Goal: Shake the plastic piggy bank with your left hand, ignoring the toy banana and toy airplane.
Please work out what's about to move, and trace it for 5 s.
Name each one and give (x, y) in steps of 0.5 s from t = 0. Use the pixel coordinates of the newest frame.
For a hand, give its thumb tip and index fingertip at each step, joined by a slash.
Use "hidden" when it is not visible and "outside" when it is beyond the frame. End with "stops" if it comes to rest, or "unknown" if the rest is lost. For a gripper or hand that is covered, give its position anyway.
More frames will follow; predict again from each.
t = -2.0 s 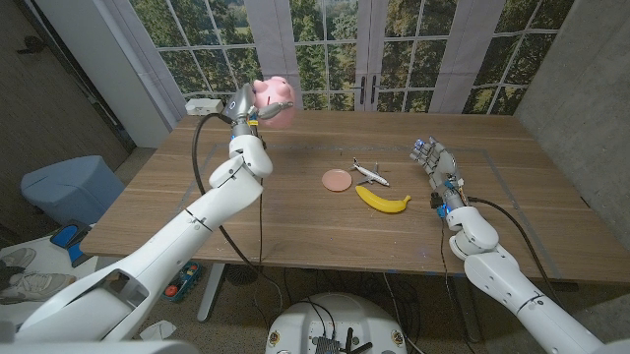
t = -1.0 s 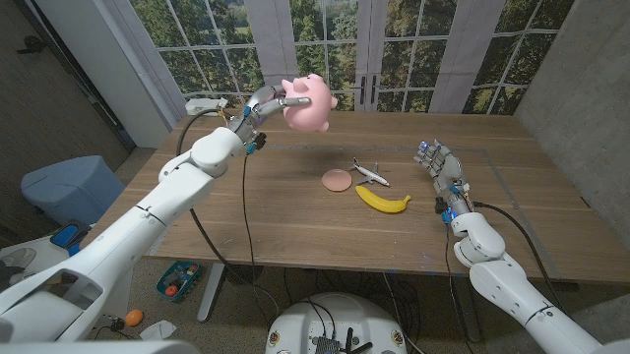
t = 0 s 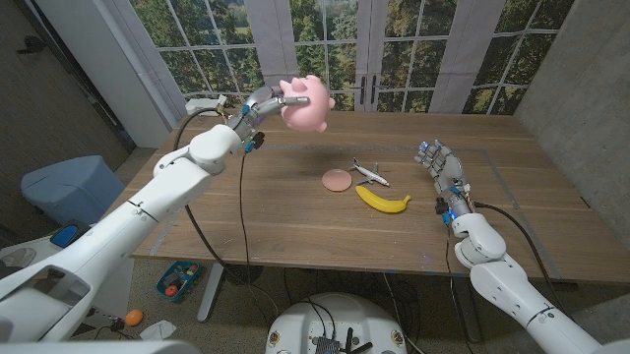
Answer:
pink piggy bank: (306, 104) (294, 110) (279, 100) (277, 99) (286, 103) (301, 104) (302, 97) (302, 98) (299, 104) (293, 115) (285, 126)
left robot hand: (309, 100)/(291, 90) (309, 111)/(281, 93) (298, 104)/(267, 82) (297, 101)/(265, 82) (301, 101)/(273, 88) (306, 99)/(287, 91) (303, 93)/(287, 86) (303, 94)/(287, 86) (306, 99)/(285, 92) (304, 109)/(280, 100) (300, 121)/(275, 109)

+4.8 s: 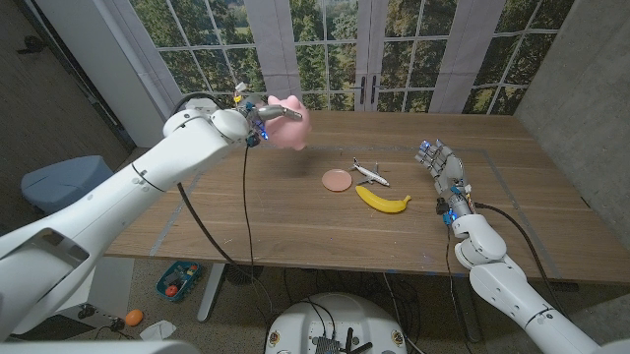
pink piggy bank: (287, 123) (280, 131) (275, 139) (274, 148) (275, 156) (276, 158) (271, 151) stops
left robot hand: (301, 117)/(277, 106) (297, 127)/(272, 113) (294, 136)/(270, 119) (293, 146)/(270, 128) (292, 153)/(271, 135) (292, 155)/(272, 137) (287, 150)/(268, 132) (284, 150)/(265, 130) (283, 148)/(263, 127) (279, 131)/(259, 115) (275, 118)/(260, 108)

